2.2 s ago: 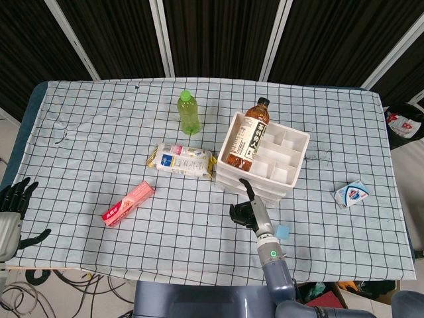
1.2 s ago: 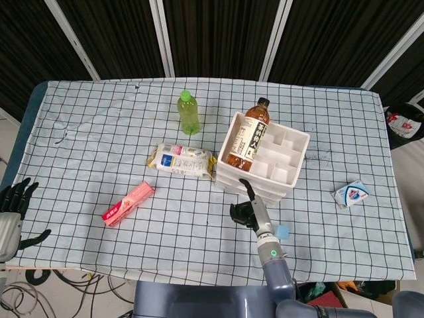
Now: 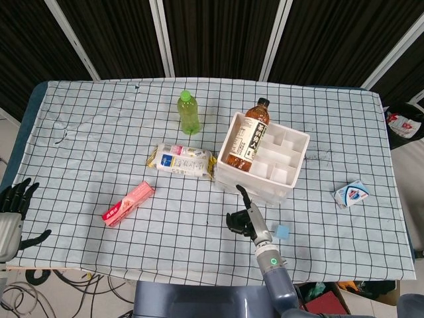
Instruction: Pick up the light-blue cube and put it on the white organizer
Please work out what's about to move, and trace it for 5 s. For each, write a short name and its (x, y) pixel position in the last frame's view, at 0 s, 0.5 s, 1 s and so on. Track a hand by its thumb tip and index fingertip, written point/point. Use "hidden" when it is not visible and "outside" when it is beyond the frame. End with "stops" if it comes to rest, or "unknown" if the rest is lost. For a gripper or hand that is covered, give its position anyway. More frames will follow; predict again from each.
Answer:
clear plastic organizer drawer: (258, 166) (256, 170) (255, 172) (255, 172) (255, 172) (255, 172) (254, 175) (252, 180) stops
left robot hand: (50, 231)/(38, 184) (50, 229)/(38, 182) (51, 229)/(39, 182) (52, 229)/(40, 182) (53, 231)/(42, 184) (54, 231)/(44, 184) (54, 231)/(43, 184) (54, 231)/(43, 184) (53, 231)/(43, 184) (55, 231)/(45, 184) (56, 231)/(46, 184)
right robot hand: (228, 213)/(237, 185) (227, 222)/(233, 193) (229, 228)/(234, 197) (233, 236)/(236, 202) (251, 244)/(252, 207) (259, 235)/(262, 198) (259, 231)/(259, 200) (258, 233)/(256, 206) (262, 237)/(267, 197) (290, 245)/(299, 200) (295, 254)/(300, 217)

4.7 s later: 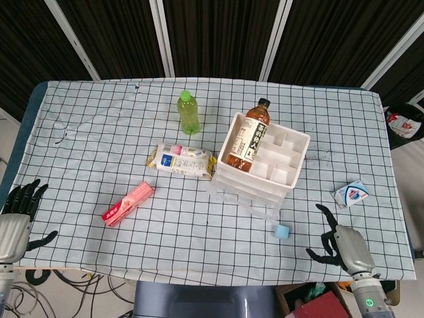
light-blue cube: (282, 232) (282, 232) (282, 232) (282, 232) (282, 232) (282, 233) (292, 230) (303, 218) (280, 206) (268, 197) (262, 196)
right robot hand: (307, 249)/(317, 205) (287, 257)/(290, 226) (277, 249)/(281, 221) (284, 241)/(286, 225) (282, 240)/(285, 225) (282, 241)/(285, 226) (291, 237)/(295, 223) (303, 226)/(306, 211) (280, 215)/(282, 198) (268, 205)/(271, 189) (263, 206)/(265, 192)

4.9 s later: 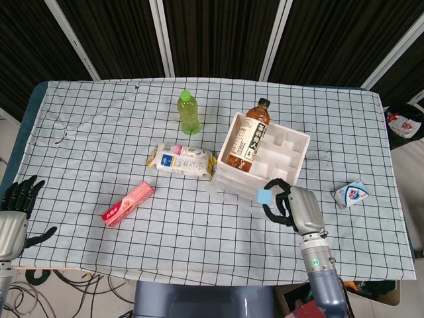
light-blue cube: (264, 196) (257, 195) (254, 194) (254, 194) (254, 194) (254, 194) (257, 188) (259, 182) hidden hidden hidden
clear plastic organizer drawer: (252, 181) (252, 181) (252, 181) (252, 181) (252, 181) (252, 181) (254, 173) (257, 167) (259, 162) stops
right robot hand: (264, 204)/(265, 189) (262, 215)/(265, 206) (258, 235)/(264, 235) (240, 246)/(247, 250) (221, 242)/(229, 245) (212, 231)/(219, 235) (212, 215)/(220, 219) (217, 203)/(224, 207) (224, 198)/(231, 203) (229, 198)/(235, 204) (242, 210)/(248, 213)

